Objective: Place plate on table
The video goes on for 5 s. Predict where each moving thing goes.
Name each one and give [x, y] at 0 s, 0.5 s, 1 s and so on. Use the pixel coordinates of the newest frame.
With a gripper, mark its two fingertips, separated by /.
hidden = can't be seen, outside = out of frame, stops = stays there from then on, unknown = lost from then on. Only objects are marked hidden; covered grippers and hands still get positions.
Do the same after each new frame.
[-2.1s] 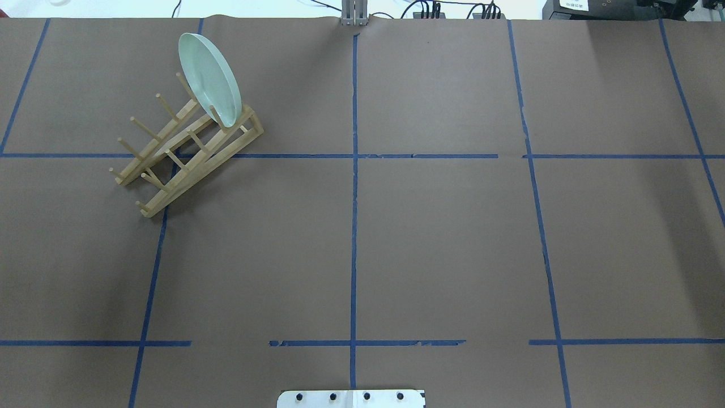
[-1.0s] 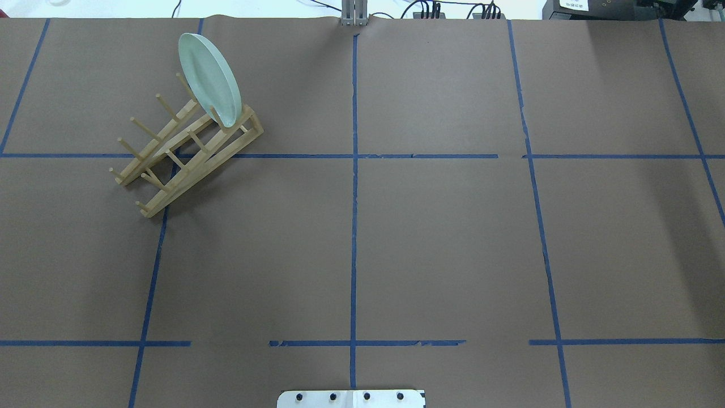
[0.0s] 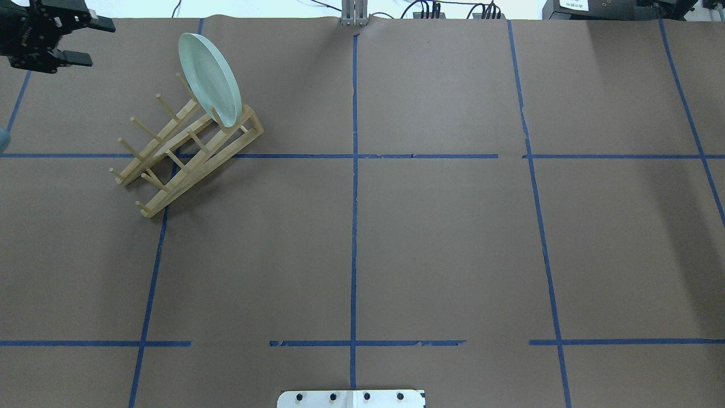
pale green plate: [210, 79] [210, 79] [210, 79] [210, 79] [210, 79] [211, 77] [206, 73] [194, 57] [187, 32] [192, 21] [234, 89]
robot's left gripper: [92, 60]/[114, 29] [170, 71]/[184, 32] [202, 69]/[216, 32] [211, 63]/[222, 37] [216, 55]/[221, 45] [216, 47]/[216, 46] [204, 45]/[204, 44] [183, 19]/[183, 18] outside outside [262, 46]/[263, 45]

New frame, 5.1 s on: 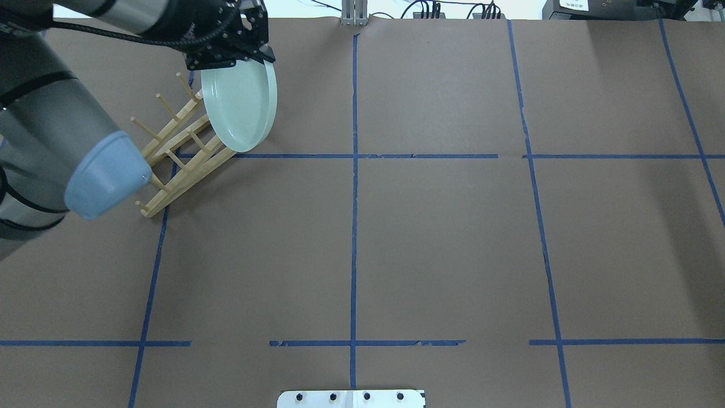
pale green plate: [239, 97] [248, 137] [252, 159] [263, 199] [265, 208] [267, 218] stops
robot's left gripper: [270, 59]/[271, 58] [293, 138]/[295, 139] [298, 186]/[299, 186] [299, 234]/[300, 234] [295, 241]/[310, 252] [293, 218]/[332, 244] [229, 130]/[279, 147] [51, 57]/[104, 72] outside outside outside

